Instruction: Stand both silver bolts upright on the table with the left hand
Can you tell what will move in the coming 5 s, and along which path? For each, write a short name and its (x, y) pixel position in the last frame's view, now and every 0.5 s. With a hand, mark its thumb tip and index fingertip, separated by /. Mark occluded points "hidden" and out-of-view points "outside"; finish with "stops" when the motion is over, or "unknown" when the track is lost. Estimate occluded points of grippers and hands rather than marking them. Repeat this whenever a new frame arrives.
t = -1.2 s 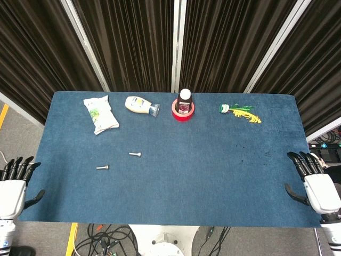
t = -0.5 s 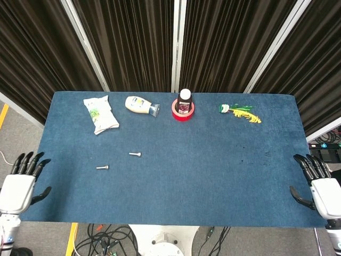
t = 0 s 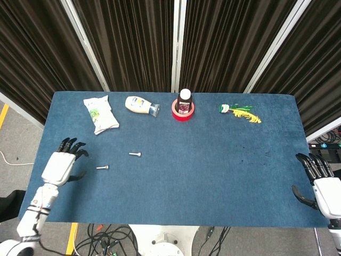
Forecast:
silver bolt: (103, 167) (103, 167) (103, 167) (101, 166) (99, 164) (95, 163) (96, 163) hidden hidden hidden (97, 163)
left robot hand: (85, 172)/(88, 155) (96, 171)/(97, 160) (101, 171)/(100, 164) (98, 169)/(97, 163) (94, 166)/(93, 161) (91, 164)/(92, 158) (94, 163)/(96, 159) (96, 165)/(103, 153) (119, 159)/(123, 145) (128, 157)/(129, 146) (130, 156)/(131, 150)

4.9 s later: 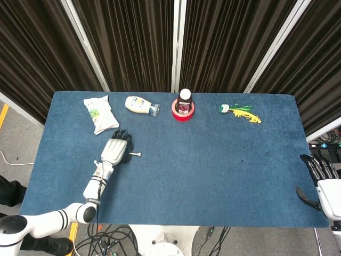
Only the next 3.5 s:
silver bolt: (135, 154) (135, 154) (128, 152) (124, 151) hidden hidden hidden (125, 153)
left robot hand: (131, 156)/(131, 150) (130, 155)/(131, 150) (122, 152)/(125, 147) (121, 152)/(125, 148) (123, 152)/(126, 149) (124, 153)/(130, 147) (110, 156)/(116, 142) (72, 161)/(70, 137)

